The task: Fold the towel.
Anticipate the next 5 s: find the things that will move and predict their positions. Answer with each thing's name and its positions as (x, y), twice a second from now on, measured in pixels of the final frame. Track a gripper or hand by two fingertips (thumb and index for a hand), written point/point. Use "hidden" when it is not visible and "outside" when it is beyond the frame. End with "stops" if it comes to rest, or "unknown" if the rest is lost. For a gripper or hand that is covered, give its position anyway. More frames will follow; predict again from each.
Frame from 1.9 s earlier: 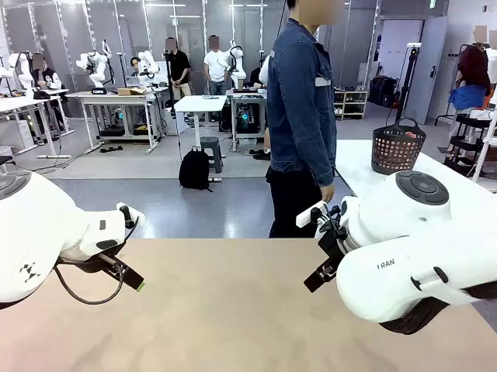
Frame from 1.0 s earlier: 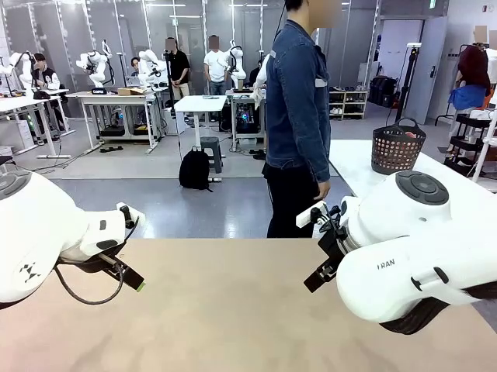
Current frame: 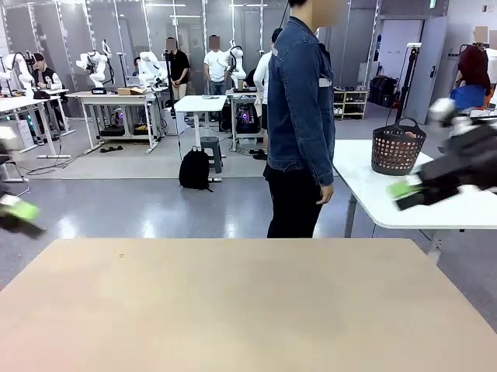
black perforated basket: (398, 150) (398, 150) (395, 150) (387, 150) (380, 150) (370, 174) (360, 198) (349, 222) (356, 231) (360, 236) (360, 236)
pink towel: (398, 151) (398, 151) (395, 151) (388, 151) (381, 150) (370, 174) (359, 197) (349, 221) (354, 233) (351, 225) (336, 188)
hand on the left: (329, 198)/(318, 204) (340, 180)/(331, 187) (351, 164)/(345, 172) (361, 151)/(362, 158) (370, 137)/(378, 143) (350, 150)/(355, 161) (331, 164)/(331, 179) (311, 177)/(308, 196) (341, 179)/(348, 192) (342, 165)/(352, 173) (300, 128)/(300, 133)
hand on the right: outside outside outside outside (360, 131)/(370, 135) (360, 147)/(369, 154) (360, 164)/(369, 173) (360, 180)/(368, 192) (371, 189)/(384, 205) (381, 198)/(394, 212) (389, 206)/(398, 209)
robot's left gripper: (51, 223)/(57, 237) outside outside outside stops
robot's right gripper: (387, 209)/(379, 197) outside outside outside stops

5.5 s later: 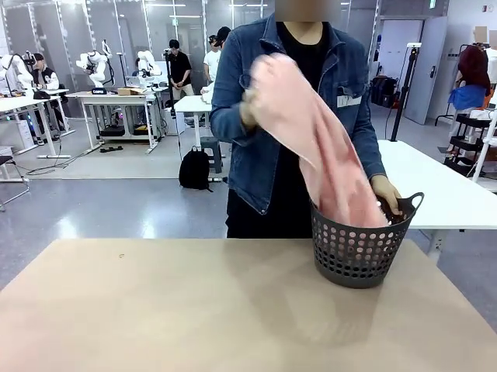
pink towel: (322, 151) (268, 98) (226, 111) (213, 198) (215, 253) (216, 261) (218, 254) (221, 226) (224, 197) (227, 203) (226, 216)
hand on the left: (257, 91)/(248, 94) (234, 68)/(225, 56) (216, 44)/(207, 37) (215, 115)/(204, 120) (211, 189)/(199, 201) (197, 223)/(186, 239) (185, 222)/(174, 237) (174, 166)/(166, 178) (164, 111)/(158, 119) (161, 123)/(157, 133) (155, 145)/(149, 158)
hand on the right: (396, 213)/(401, 206) (398, 214)/(403, 206) (399, 214)/(404, 206) (399, 214)/(405, 206) (357, 209)/(363, 206) (288, 202)/(294, 207) (256, 186)/(260, 196) (279, 158)/(281, 169) (303, 130)/(301, 141) (308, 130)/(302, 141) (315, 146)/(310, 159)

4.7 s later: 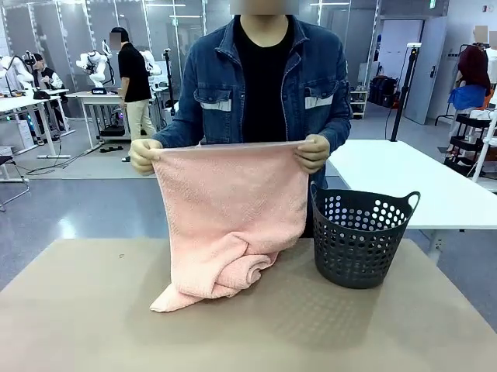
pink towel: (228, 215) (225, 218) (222, 223) (225, 219) (229, 220) (231, 218) (227, 220) stops
hand on the left: (162, 146)/(159, 158) (151, 148)/(144, 160) (143, 160)/(134, 173) (147, 151)/(142, 164) (154, 153)/(147, 165) (159, 150)/(151, 164) (147, 155)/(141, 169) (146, 155)/(140, 169) stops
hand on the right: (306, 138)/(297, 148) (317, 151)/(315, 165) (315, 160)/(319, 175) (319, 155)/(323, 169) (324, 154)/(325, 168) (329, 152)/(328, 164) (324, 155)/(326, 169) stops
robot's left gripper: outside outside outside outside outside outside (10, 127)/(23, 102) (17, 131)/(31, 106) (49, 130)/(66, 98) (115, 153)/(129, 120) (127, 158)/(139, 127)
robot's right gripper: outside outside outside outside outside outside (465, 106)/(488, 130) (457, 105)/(480, 131) (420, 112)/(445, 140) (341, 135)/(358, 164) (322, 131)/(333, 158)

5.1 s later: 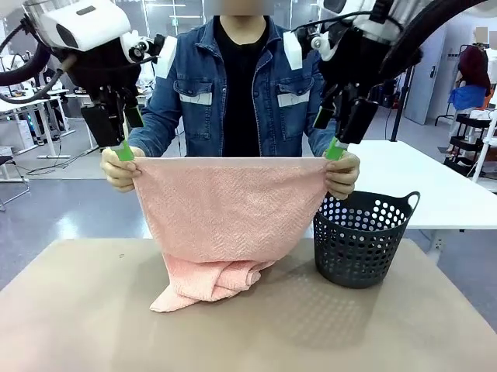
hand on the left: (143, 155)/(137, 169) (143, 154)/(137, 168) (143, 154)/(137, 168) (143, 154)/(137, 168) (141, 155)/(135, 170) (134, 159)/(125, 175) (126, 163)/(115, 181) (155, 191)/(148, 209) (200, 217)/(201, 233) (209, 167)/(217, 179) (218, 155)/(228, 163)
hand on the right: (326, 154)/(326, 167) (326, 154)/(327, 167) (328, 153)/(328, 166) (330, 152)/(329, 165) (330, 152)/(330, 164) (332, 154)/(336, 169) (334, 156)/(342, 173) (305, 183)/(306, 198) (265, 208)/(256, 220) (268, 166)/(258, 177) (261, 145)/(255, 155)
robot's left gripper: (129, 159)/(141, 128) (144, 172)/(154, 144) (151, 185)/(161, 160) (158, 183)/(160, 176) (158, 184)/(160, 179) stops
robot's right gripper: (318, 131)/(328, 158) (309, 147)/(315, 172) (307, 160)/(312, 185) (305, 185)/(305, 186) stops

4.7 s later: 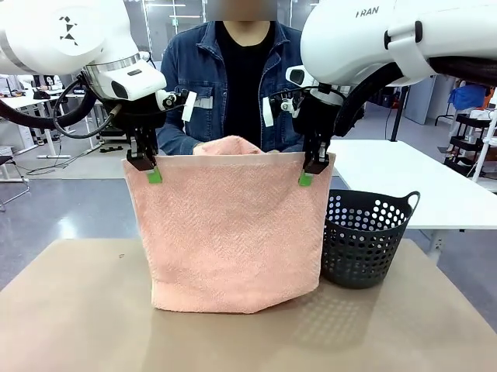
pink towel: (231, 225) (231, 226) (231, 226) (231, 222) (231, 218) (231, 215) (231, 212) (231, 210) (231, 213) (231, 221) (231, 221)
hand on the left: (207, 145)/(216, 156) (226, 161)/(237, 167) (246, 145)/(255, 151) (211, 140)/(213, 148) (176, 136)/(172, 144) (159, 131)/(153, 141) (155, 127)/(148, 137) (151, 123)/(144, 134) (143, 134)/(141, 148) (133, 155)/(138, 174) (131, 158)/(142, 174)
hand on the right: (268, 152)/(259, 160) (256, 140)/(252, 151) (253, 136)/(256, 147) (272, 130)/(272, 142) (291, 124)/(289, 137) (303, 122)/(301, 136) (311, 122)/(311, 137) (320, 122)/(321, 138) (325, 136)/(325, 150) (328, 158)/(325, 169) (328, 158)/(321, 171)

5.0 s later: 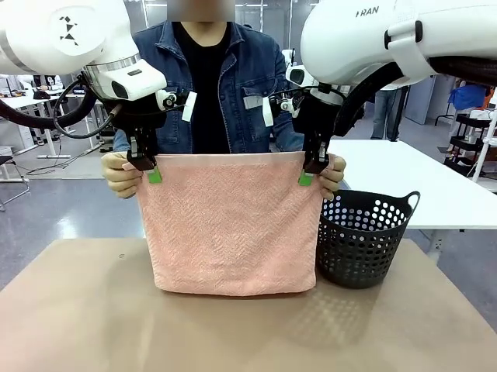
pink towel: (231, 221) (231, 221) (234, 213) (234, 210) (233, 208) stops
hand on the left: (131, 158)/(142, 174) (134, 155)/(141, 170) (137, 144)/(144, 160) (134, 141)/(144, 155) (126, 139)/(142, 152) (130, 138)/(140, 151) (135, 138)/(139, 150) (135, 138)/(139, 150) (133, 137)/(139, 149) (132, 137)/(140, 149) (144, 190)/(148, 205)
hand on the right: (328, 158)/(321, 171) (328, 157)/(321, 170) (327, 147)/(321, 161) (327, 144)/(322, 156) (330, 142)/(325, 152) (328, 140)/(323, 149) (326, 138)/(322, 147) (326, 137)/(322, 146) (324, 136)/(321, 146) (322, 136)/(320, 145) (311, 186)/(309, 200)
robot's left gripper: (158, 181)/(158, 181) (155, 186)/(160, 172) (150, 161)/(155, 139) (139, 146)/(145, 114) (142, 152)/(147, 120) (156, 155)/(161, 126) (158, 164)/(164, 138) (160, 166)/(162, 159) stops
robot's right gripper: (303, 184)/(303, 184) (303, 177)/(305, 187) (308, 149)/(310, 169) (315, 119)/(318, 151) (309, 128)/(312, 160) (300, 128)/(303, 157) (298, 137)/(301, 164) (296, 157)/(298, 170) (297, 161)/(298, 163) stops

